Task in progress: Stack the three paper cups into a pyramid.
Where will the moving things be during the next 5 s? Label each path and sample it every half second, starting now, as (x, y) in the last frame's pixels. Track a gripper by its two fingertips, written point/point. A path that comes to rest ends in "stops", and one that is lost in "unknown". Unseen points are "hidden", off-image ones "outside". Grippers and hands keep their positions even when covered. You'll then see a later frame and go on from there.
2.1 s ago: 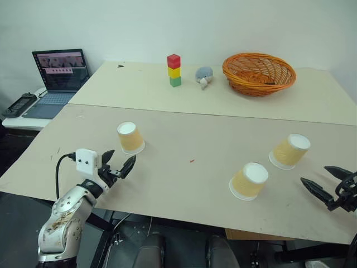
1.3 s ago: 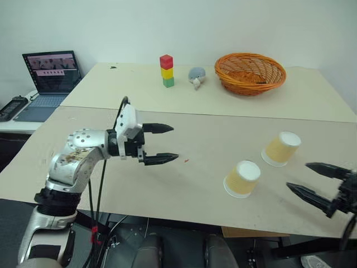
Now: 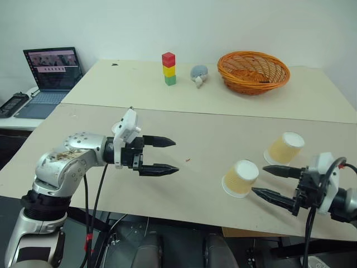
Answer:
yellow paper cup: (240, 179) (240, 179) (215, 164) (185, 154) (177, 154) (180, 154) (184, 153) stops
yellow paper cup: (284, 150) (284, 150) hidden (286, 149) (284, 148) (282, 148) (286, 150) (284, 149) (285, 148) (283, 146) (279, 135)
left gripper: (176, 144)/(180, 169) (171, 152)/(174, 177) (160, 156)/(165, 180) (154, 159)/(160, 183) (154, 159)/(161, 183) (157, 156)/(163, 180) (163, 153)/(167, 177) (172, 151)/(174, 174) (171, 152)/(173, 176) (167, 151)/(171, 175) (161, 150)/(166, 173)
right gripper: (262, 168)/(252, 188) (245, 161)/(238, 178) (216, 143)/(212, 162) (184, 134)/(181, 152) (178, 129)/(175, 146) (207, 112)/(199, 131) (297, 89)/(278, 112) (313, 149)/(291, 160) (309, 141)/(289, 150) (294, 131)/(278, 139) (290, 118)/(277, 126)

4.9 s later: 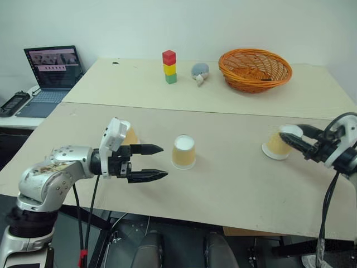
yellow paper cup: (282, 142) (263, 122) (226, 152) (212, 155) (210, 154) (210, 153) (211, 153) (214, 154) stops
yellow paper cup: (127, 137) (127, 137) (128, 136) (128, 136) (128, 136) (128, 136) (128, 136) (132, 135) stops
left gripper: (164, 150)/(168, 173) (152, 151)/(159, 173) (152, 155)/(159, 177) (152, 154)/(159, 177) (152, 153)/(160, 175) (152, 149)/(161, 170) (136, 133)/(149, 145) (112, 116)/(132, 116) (115, 112)/(136, 114) (125, 110)/(145, 113) (124, 116)/(144, 119)
right gripper: (292, 126)/(279, 133) (273, 102)/(261, 115) (227, 131)/(225, 148) (212, 135)/(210, 151) (210, 134)/(208, 151) (224, 126)/(221, 145) (249, 122)/(244, 141) (263, 129)/(254, 150) (267, 129)/(257, 149) (272, 128)/(260, 149) (273, 127)/(260, 147)

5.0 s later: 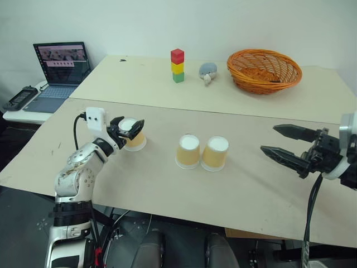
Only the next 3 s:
yellow paper cup: (133, 135) (134, 136) (146, 103) (192, 104) (196, 128) (201, 128) (203, 128)
left gripper: (124, 116)/(144, 119) (125, 120)/(144, 123) (138, 84)/(161, 92) (195, 79)/(211, 99) (202, 106)/(214, 126) (206, 106)/(218, 126) (209, 106)/(220, 126)
right gripper: (273, 127)/(260, 147) (273, 126)/(261, 146) (273, 123)/(261, 143) (274, 128)/(261, 149) (281, 129)/(266, 149) (279, 132)/(265, 152) (279, 132)/(264, 152)

